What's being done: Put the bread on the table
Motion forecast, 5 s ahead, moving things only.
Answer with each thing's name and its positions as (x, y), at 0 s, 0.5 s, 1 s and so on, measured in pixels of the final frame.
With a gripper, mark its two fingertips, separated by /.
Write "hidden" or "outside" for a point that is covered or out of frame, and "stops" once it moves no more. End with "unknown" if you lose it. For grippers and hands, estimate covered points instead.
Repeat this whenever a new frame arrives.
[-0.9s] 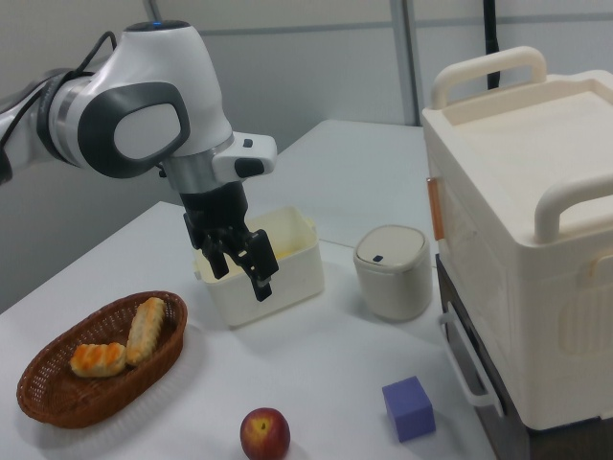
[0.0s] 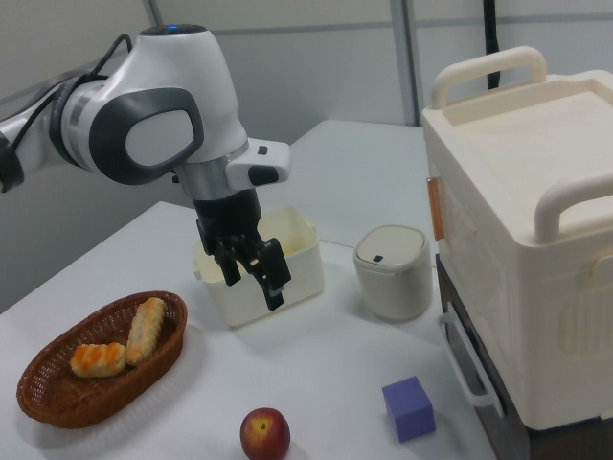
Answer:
long bread roll: (146, 331) (146, 331) (146, 331) (146, 331) (146, 331) (146, 331) (146, 331) (159, 319) (174, 305) (189, 291) (291, 347)
gripper: (275, 304)/(237, 283) (269, 304)/(230, 284) (231, 301)/(191, 289) (197, 296)/(157, 291) (179, 308)/(140, 308) (153, 319)/(117, 320) (162, 332)/(127, 333) (162, 339)/(146, 339) (149, 309)/(133, 309) (190, 294)/(172, 292) (279, 313)/(246, 307)

